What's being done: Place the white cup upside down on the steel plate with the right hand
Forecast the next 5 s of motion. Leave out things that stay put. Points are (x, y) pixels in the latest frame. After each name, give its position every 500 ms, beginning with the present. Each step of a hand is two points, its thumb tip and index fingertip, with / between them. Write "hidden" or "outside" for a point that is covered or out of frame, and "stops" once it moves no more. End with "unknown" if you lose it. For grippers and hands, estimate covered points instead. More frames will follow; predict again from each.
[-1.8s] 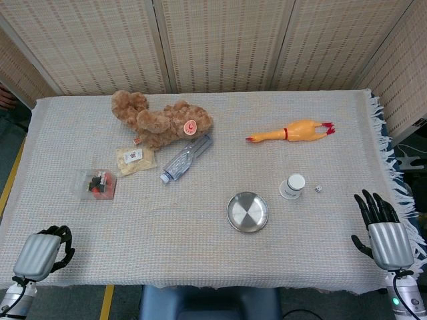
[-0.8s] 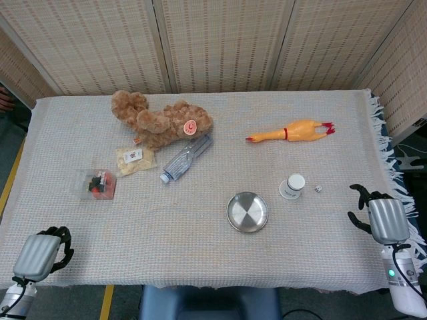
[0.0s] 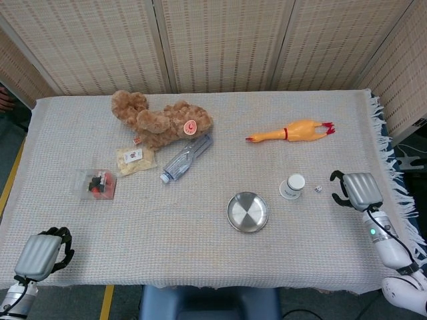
small white die: (318, 189) (318, 189) (318, 189) (318, 189) (318, 189) (318, 189) (318, 189) (318, 189) (315, 190) (297, 207) (271, 212)
right robot hand: (333, 194)/(331, 179) (330, 193)/(328, 180) (324, 193)/(322, 181) (320, 193)/(318, 182) (318, 193)/(317, 183) (319, 192)/(319, 184) (320, 192)/(320, 185) (320, 193)/(319, 185) (316, 194)/(315, 186) (299, 210)/(297, 203) (273, 216)/(271, 208)

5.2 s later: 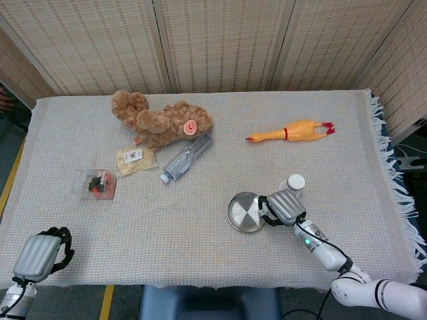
small white die: (261, 213) (243, 203) (238, 203) (238, 204) (238, 204) (238, 204) (238, 204) hidden hidden hidden hidden
white paper cup: (292, 187) (292, 187) (292, 187) (292, 186) (271, 195) (256, 204) (251, 204) (249, 205) (246, 210) (255, 197) (240, 217)
round steel plate: (248, 212) (248, 212) (248, 212) (248, 212) (248, 212) (248, 212) (248, 212) (248, 213) (248, 213) (252, 206) (241, 223)
right robot hand: (263, 216)/(260, 209) (263, 214)/(254, 194) (282, 198)/(274, 172) (290, 193)/(285, 173) (271, 202)/(269, 186) (256, 212)/(252, 197) (251, 211)/(248, 197) (246, 212)/(243, 198) (242, 219)/(239, 204) (251, 204)/(248, 190) (236, 223)/(233, 209)

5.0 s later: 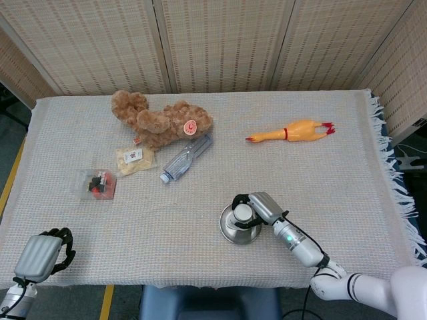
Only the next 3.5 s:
white paper cup: (240, 217) (257, 194) (251, 204) (254, 202) (258, 201) (292, 193) (307, 193) (303, 193)
round steel plate: (241, 223) (253, 207) stops
right robot hand: (236, 223)/(233, 209) (252, 202)/(250, 187) (246, 212)/(244, 197) (249, 209)/(247, 195) (253, 209)/(251, 194) (286, 200)/(286, 185) (303, 202)/(302, 181) (302, 206)/(298, 177)

